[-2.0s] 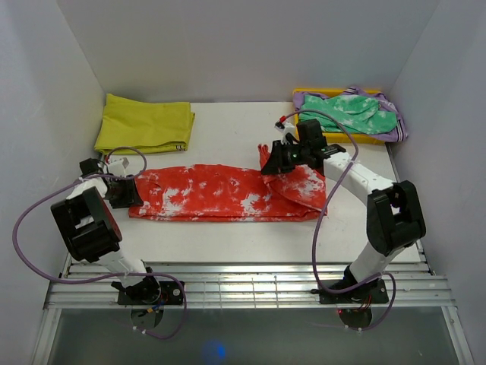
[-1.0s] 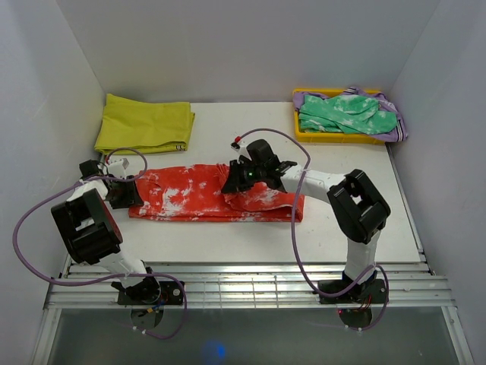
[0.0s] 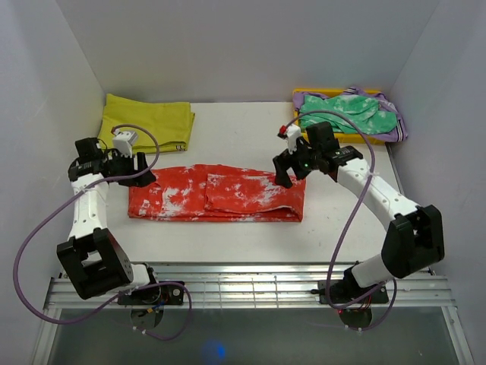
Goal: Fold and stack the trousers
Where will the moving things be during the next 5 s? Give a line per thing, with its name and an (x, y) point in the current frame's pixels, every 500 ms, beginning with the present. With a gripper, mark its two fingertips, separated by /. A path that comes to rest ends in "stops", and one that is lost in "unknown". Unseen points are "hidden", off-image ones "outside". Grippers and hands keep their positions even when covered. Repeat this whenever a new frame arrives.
robot's left gripper: (140, 175)/(155, 178) (148, 189)/(163, 190) (152, 186)/(168, 189) (149, 191)/(166, 193) (143, 196)/(159, 198) (144, 195)/(159, 196) (144, 195)/(159, 196) (150, 195)/(165, 197) (158, 190)/(170, 191) (151, 193)/(164, 193) (130, 192)/(144, 188)
robot's right gripper: (274, 182)/(291, 168) (303, 201)/(321, 184) (290, 214)/(302, 193) (290, 208)/(299, 189) (311, 206)/(321, 188) (313, 211)/(324, 193) (304, 227)/(310, 204) (284, 210)/(291, 187) (296, 208)/(301, 207) (312, 200)/(323, 197) (312, 198)/(323, 201)

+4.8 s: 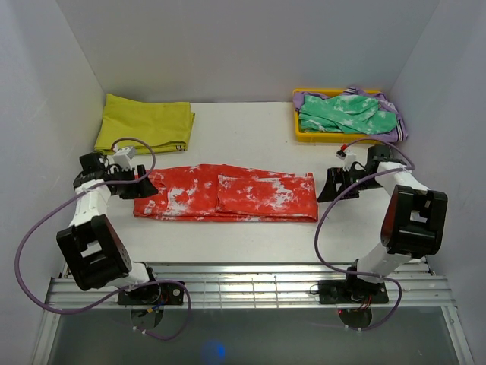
red tie-dye trousers: (222, 195) (222, 195) (221, 195) (239, 193) (252, 190) (246, 189) (238, 189) (239, 189) (246, 190) (245, 196) (235, 198)
robot's left gripper: (143, 191)/(158, 191) (124, 193)/(138, 188) (123, 200)/(136, 194) (142, 205)/(151, 200) (167, 201)/(171, 199) (187, 202)/(187, 202) (188, 201)/(188, 201) (185, 202)/(185, 202) (171, 203)/(171, 203) (158, 200)/(163, 199) (183, 162)/(194, 164)
robot's right gripper: (318, 200)/(332, 199) (309, 196)/(316, 200) (311, 202)/(311, 202) (331, 193)/(331, 193) (331, 173)/(332, 173) (295, 156)/(296, 156) (239, 167)/(239, 167) (249, 150)/(250, 150) (328, 185)/(329, 185) (335, 201)/(335, 201) (320, 207)/(320, 207)

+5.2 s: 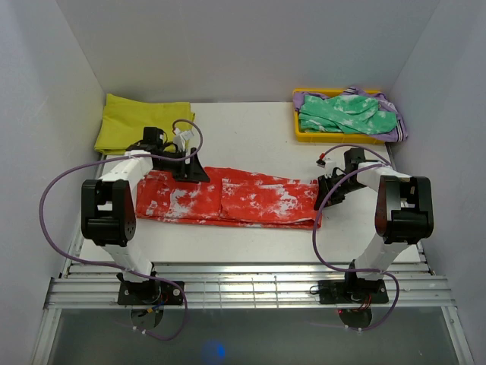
red tie-dye trousers: (226, 198) (226, 198) (226, 198) (226, 198) (230, 196) (235, 195) (239, 194) (244, 193) (245, 193) (246, 192) (243, 195)
robot's left gripper: (199, 181)/(209, 179) (221, 198)/(230, 195) (218, 199)/(227, 196) (229, 202)/(233, 201) (252, 184)/(253, 184) (312, 150)/(312, 150) (326, 159)/(326, 159) (342, 148)/(342, 148) (345, 148)/(346, 148) (326, 162)/(326, 161) (289, 178)/(290, 177)
robot's right gripper: (316, 208)/(316, 208) (308, 209)/(318, 208) (311, 209)/(320, 208) (310, 209)/(320, 208) (323, 200)/(339, 197) (348, 197)/(367, 188) (338, 217)/(357, 201) (320, 216)/(337, 198) (318, 210)/(336, 194) (342, 201)/(346, 198) (331, 221)/(347, 202)

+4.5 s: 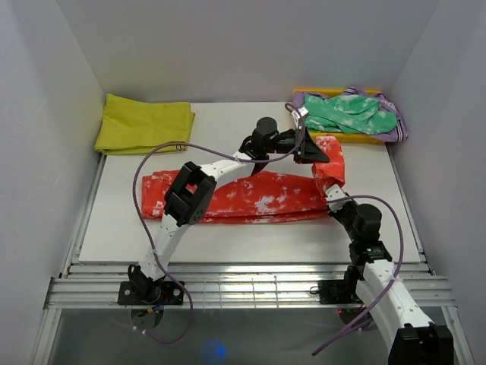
red tie-dye trousers: (246, 192) (243, 195) (240, 198) (240, 197) (240, 196) (237, 192) (236, 192) (236, 192) (252, 189) (252, 187) (245, 187)
robot's left gripper: (329, 160)/(329, 160) (291, 177)/(291, 176) (269, 189)/(270, 189) (257, 195)/(270, 190) (206, 178)/(214, 173) (195, 189)/(204, 184) (202, 176)/(211, 174) (140, 184)/(151, 175) (155, 203)/(162, 199) (180, 196)/(180, 196) (181, 197)/(181, 197)
robot's right gripper: (341, 201)/(347, 196) (332, 221)/(348, 202) (323, 214)/(336, 193) (303, 201)/(313, 181) (296, 214)/(304, 203) (294, 190)/(308, 178) (333, 192)/(350, 192) (327, 197)/(328, 197) (345, 183)/(346, 183) (322, 165)/(322, 165) (296, 150)/(296, 150)

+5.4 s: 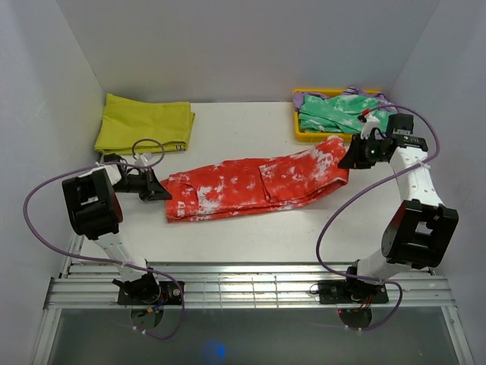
red tie-dye trousers: (259, 183) (250, 194) (250, 194) (250, 194) (251, 194) (257, 193) (253, 191) (242, 190) (236, 190) (230, 191) (224, 192)
robot's left gripper: (172, 197)/(172, 197) (144, 170)/(156, 168) (278, 184)/(278, 184) (275, 188)/(275, 188) (272, 206)/(272, 206) (222, 170)/(228, 167) (168, 201)/(176, 197) (175, 202)/(175, 202) (178, 201)/(178, 201) stops
robot's right gripper: (338, 164)/(339, 164) (338, 193)/(339, 192) (338, 196)/(338, 196) (339, 196)/(339, 196) (339, 198)/(340, 197) (345, 184)/(346, 183) (318, 172)/(318, 172) (281, 165)/(282, 165) (241, 169)/(241, 169) (214, 175)/(214, 174) (195, 185)/(195, 185)

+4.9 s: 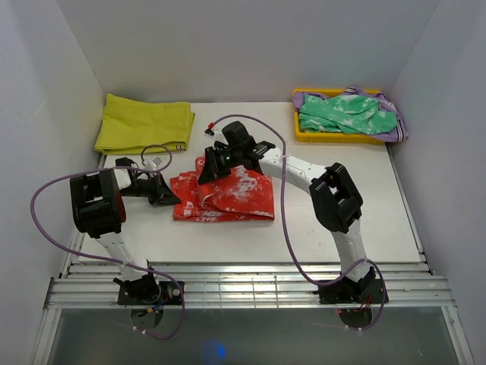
red tie-dye trousers: (224, 192) (223, 192) (222, 192) (222, 192) (222, 192) (222, 191) (219, 193) (215, 194) (213, 193) (210, 187) (208, 186)
robot's left gripper: (181, 201)/(181, 201) (181, 201)/(181, 201) (182, 201)/(182, 201) (159, 202)/(168, 196) (163, 179)/(173, 178) (182, 184)/(183, 184) (172, 194)/(172, 194) (162, 189)/(169, 185) (183, 186)/(187, 184) (174, 165)/(178, 161) (175, 200)/(178, 197)
robot's right gripper: (199, 182)/(199, 182) (188, 188)/(189, 188) (183, 193)/(185, 193) (170, 185)/(183, 181) (265, 160)/(278, 154) (275, 190)/(287, 188) (275, 188)/(284, 187) (260, 179)/(261, 178) (244, 179)/(244, 178) (251, 180)/(252, 180) (236, 196)/(236, 196)

